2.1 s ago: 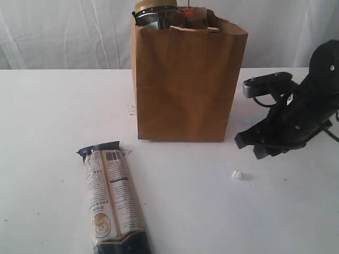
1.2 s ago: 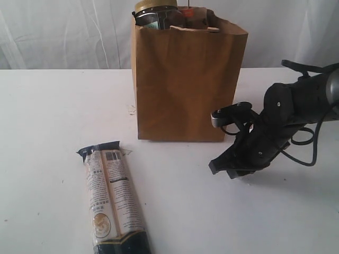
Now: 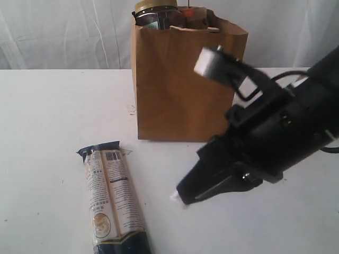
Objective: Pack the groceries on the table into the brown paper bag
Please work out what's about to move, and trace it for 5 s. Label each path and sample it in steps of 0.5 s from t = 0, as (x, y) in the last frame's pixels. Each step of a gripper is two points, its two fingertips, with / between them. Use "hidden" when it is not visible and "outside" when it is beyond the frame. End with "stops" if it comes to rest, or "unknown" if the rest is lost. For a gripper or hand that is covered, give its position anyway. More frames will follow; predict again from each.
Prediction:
small white lump: (179, 198) (174, 29) hidden (199, 17) hidden hidden hidden hidden hidden hidden hidden
robot's right gripper: (182, 193)/(183, 192) (177, 17)/(179, 17) outside (201, 13)/(202, 13) (207, 13)/(215, 13) outside outside outside outside outside outside

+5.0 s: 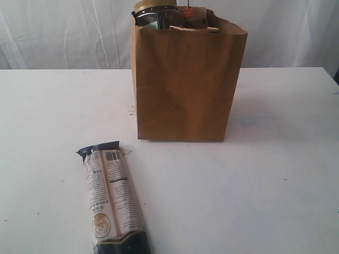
long noodle packet with dark blue ends: (113, 201) (113, 201) (113, 201) (113, 201) (113, 201) (113, 201) (113, 201) (113, 201) (113, 201) (105, 201) (60, 196)
robot's left gripper: outside outside outside outside (27, 138)/(29, 138) (83, 138)/(101, 144) (66, 157)/(110, 143) (87, 169)/(130, 152) (86, 174)/(126, 151) (94, 169)/(113, 162) (71, 145)/(86, 145)

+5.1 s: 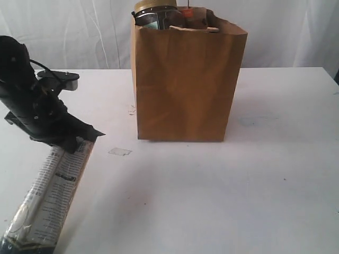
long noodle packet with dark blue ends: (51, 195) (56, 161) (68, 124) (92, 73) (140, 19) (172, 13) (204, 8) (210, 6) (212, 8) (199, 11) (192, 12)
robot's left gripper: (64, 144)/(79, 146) (52, 109)/(68, 111) (52, 74)/(66, 74) outside outside outside outside outside outside outside outside

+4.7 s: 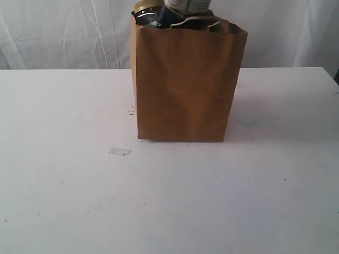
long noodle packet with dark blue ends: (186, 12) (197, 13) (209, 15) (229, 22) (210, 35) (196, 46) (198, 52) (199, 57) (197, 62) (195, 66) (195, 66)

